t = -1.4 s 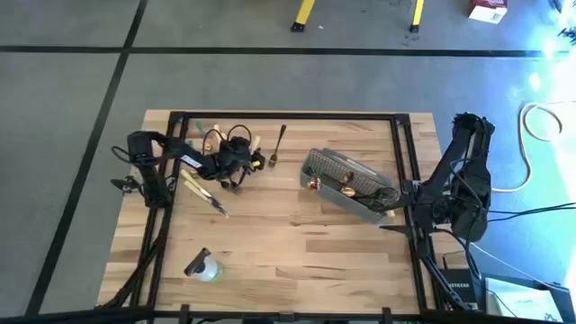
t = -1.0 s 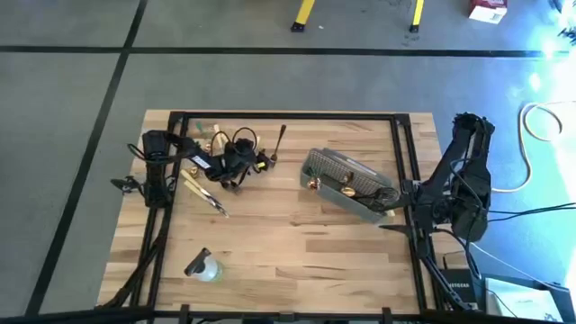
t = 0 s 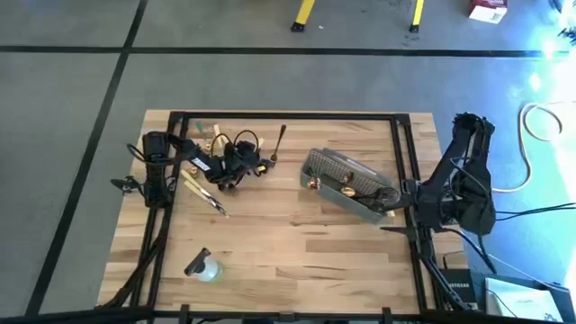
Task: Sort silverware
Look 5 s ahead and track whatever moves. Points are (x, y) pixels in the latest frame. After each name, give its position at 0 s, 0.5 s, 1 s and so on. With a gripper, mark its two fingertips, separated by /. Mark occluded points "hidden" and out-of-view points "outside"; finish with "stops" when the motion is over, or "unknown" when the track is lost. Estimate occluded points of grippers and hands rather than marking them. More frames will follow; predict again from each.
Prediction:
cream-handled knife: (248, 165) (248, 167) (258, 174) (268, 181) (274, 188) (273, 189) (276, 188) (280, 187) (280, 187) (280, 187) (285, 184)
left gripper: (245, 175)/(240, 176) (246, 175)/(241, 176) (263, 177)/(260, 181) (280, 179)/(279, 185) (290, 184)/(290, 191) (288, 185)/(288, 192) (288, 183)/(287, 190) stops
right gripper: (380, 209)/(379, 228) (383, 206)/(382, 224) (354, 201)/(353, 216) (326, 195)/(325, 209) (307, 186)/(306, 200) (298, 181)/(296, 196) (289, 180)/(288, 195) (286, 179)/(286, 192) (286, 181)/(287, 188) (286, 181)/(286, 186) (291, 179)/(290, 184)

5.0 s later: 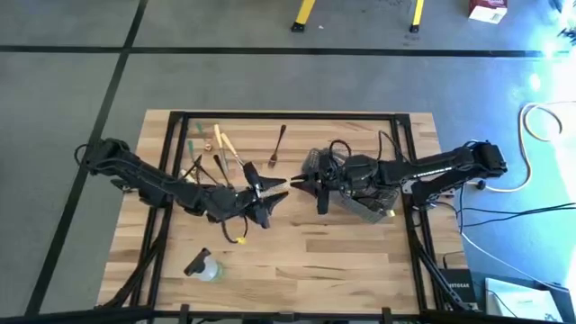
cream-handled knife: (285, 184) (308, 166) (357, 157) (388, 162) (423, 166) (427, 175) (424, 185) (411, 178) (406, 176) (404, 176) (406, 168)
left gripper: (287, 180)/(289, 193) (279, 187)/(286, 209) (279, 193)/(285, 216) (278, 194)/(284, 216) (277, 192)/(284, 215) (278, 186)/(286, 208) (279, 178)/(287, 200) (279, 178)/(288, 200) (286, 175)/(294, 196) (296, 153)/(302, 174) (297, 146)/(305, 161)
right gripper: (291, 179)/(290, 184) (328, 158)/(328, 164) (374, 149)/(374, 155) (411, 148)/(411, 154) (445, 150)/(447, 157) (448, 160)/(450, 167) (444, 172)/(445, 178) (424, 169)/(426, 175) (416, 167)/(418, 173) (412, 167)/(415, 174) (420, 158)/(422, 165)

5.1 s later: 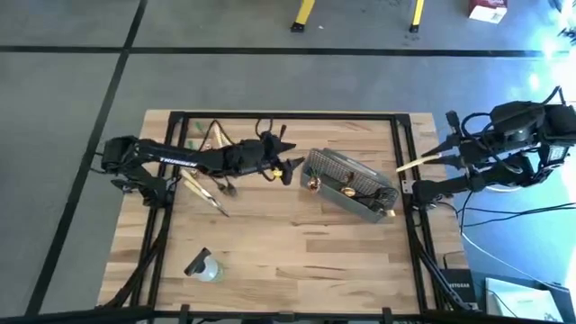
cream-handled knife: (407, 167) (403, 167) (403, 167) (403, 167) (397, 173) (386, 177) (376, 180) (366, 182) (356, 184) (355, 190) (353, 196)
gray mesh cutlery basket: (348, 185) (348, 185) (348, 185) (345, 182) (335, 183) (318, 174) (314, 172) (315, 173) stops
left gripper: (297, 145)/(305, 158) (307, 152)/(312, 168) (308, 158)/(312, 170) (306, 160)/(308, 166) (298, 157)/(300, 162) (284, 149)/(285, 154) (281, 148)/(282, 152) (281, 148)/(282, 153) (281, 148)/(282, 153) (282, 148)/(279, 156) (284, 148)/(276, 160)
right gripper: (421, 156)/(424, 163) (417, 157)/(419, 164) (417, 157)/(419, 164) (417, 157)/(419, 164) (410, 162)/(413, 169) (403, 164)/(406, 171) (394, 166)/(396, 173) (384, 168)/(387, 174) (374, 171)/(377, 176) (375, 169)/(381, 179) (375, 167)/(385, 182)

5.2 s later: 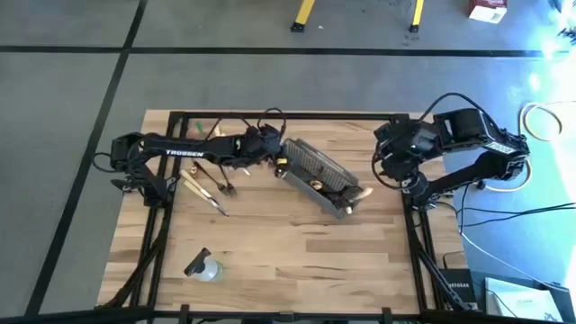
dark metal fork: (277, 148) (277, 148) (277, 148) (277, 148) (277, 148) (274, 144) (269, 137) (272, 132) (307, 136) (334, 167) (336, 168)
left gripper: (284, 148)/(275, 161) (277, 149)/(262, 158) (268, 152)/(251, 152) (278, 160)/(262, 159) (276, 160)/(267, 159) (272, 154)/(267, 153) (268, 146)/(263, 145) (269, 138)/(265, 138) (298, 138)/(297, 141) (328, 164)/(327, 168) (333, 165)/(331, 169)
right gripper: (375, 167)/(387, 184) (376, 163)/(387, 181) (378, 158)/(386, 178) (378, 159)/(385, 178) (377, 160)/(385, 178) (376, 158)/(384, 176) (375, 155)/(383, 172) (374, 156)/(380, 171) (370, 168)/(373, 180) (366, 184)/(369, 196) (356, 178)/(359, 193)

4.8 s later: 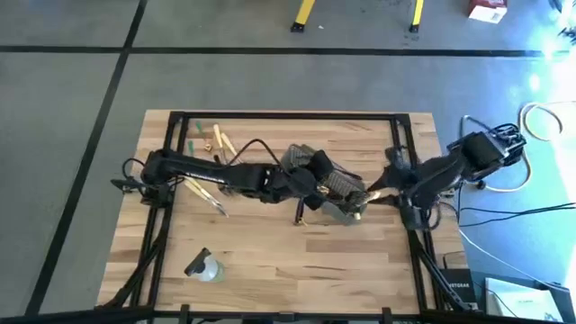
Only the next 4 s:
dark metal fork: (337, 169) (335, 167) (334, 166) (333, 165) (334, 163) (342, 152) (344, 153) (343, 176) (347, 187)
left gripper: (333, 165)/(332, 169) (332, 165)/(330, 169) (330, 162)/(328, 167) (330, 161)/(328, 166) (324, 157)/(331, 168) (327, 153)/(332, 172) (319, 142)/(327, 166) (325, 153)/(327, 175) (321, 159)/(320, 181)
right gripper: (366, 190)/(368, 202) (341, 161)/(347, 179) (330, 160)/(337, 177) (334, 165)/(337, 173) (336, 166)/(338, 170) (345, 155)/(346, 159) (340, 155)/(341, 158) (341, 176)/(342, 179) (345, 187)/(347, 191)

